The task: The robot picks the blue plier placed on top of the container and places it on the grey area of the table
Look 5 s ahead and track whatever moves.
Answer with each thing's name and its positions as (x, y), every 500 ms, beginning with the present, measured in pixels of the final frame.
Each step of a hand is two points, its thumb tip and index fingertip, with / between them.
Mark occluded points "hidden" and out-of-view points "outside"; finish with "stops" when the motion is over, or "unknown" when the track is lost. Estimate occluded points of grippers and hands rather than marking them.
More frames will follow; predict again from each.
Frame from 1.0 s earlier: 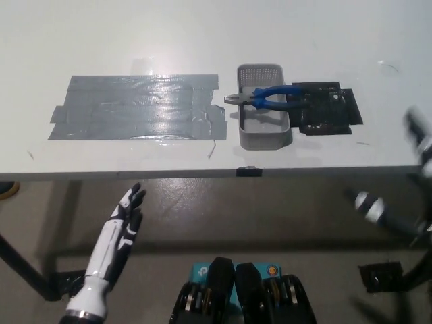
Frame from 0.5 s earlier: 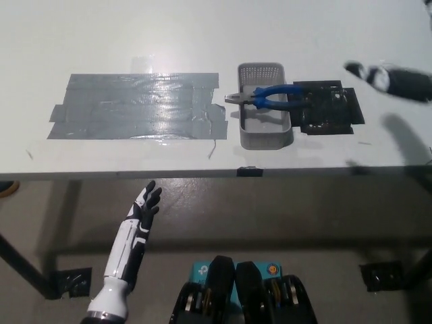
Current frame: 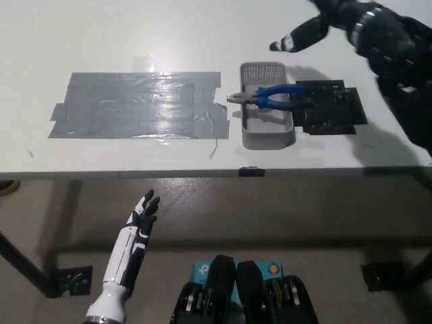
blue-handled pliers: (271, 98) (271, 98) (271, 98) (271, 98) (271, 98) (271, 98) (271, 98) (271, 100) (273, 101) (275, 72) (256, 28)
left robot hand: (149, 217)/(152, 190) (152, 219)/(153, 188) (156, 220)/(155, 188) (158, 220)/(155, 188) (157, 220)/(153, 187) (156, 217)/(152, 183) (155, 217)/(151, 181) (155, 217)/(151, 181) (153, 213)/(151, 178) stops
right robot hand: (271, 47)/(287, 0) (257, 72)/(238, 9) (251, 98)/(231, 43) (263, 114)/(247, 61) (268, 127)/(254, 76) (272, 129)/(257, 79) (271, 130)/(254, 83) (269, 126)/(259, 95) (265, 126)/(261, 93) (265, 92)/(260, 60) (247, 48)/(240, 18)

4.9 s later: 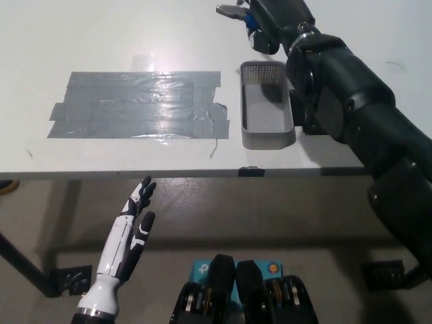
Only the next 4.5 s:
blue-handled pliers: (263, 25) (229, 46) (192, 88) (186, 126) (192, 141) stops
left robot hand: (151, 213)/(149, 176) (155, 213)/(153, 176) (164, 216)/(161, 178) (171, 217)/(168, 178) (175, 217)/(173, 178) (175, 211)/(172, 172) (173, 207)/(170, 173) (174, 199)/(171, 166) (159, 186)/(159, 153) (143, 200)/(144, 168)
right robot hand: (253, 45)/(246, 15) (220, 66)/(213, 37) (184, 106)/(175, 79) (174, 135)/(165, 90) (183, 122)/(173, 57) (207, 0)/(219, 0) (211, 61)/(246, 0) (281, 152)/(305, 63) (319, 203)/(366, 133) (313, 237)/(356, 176)

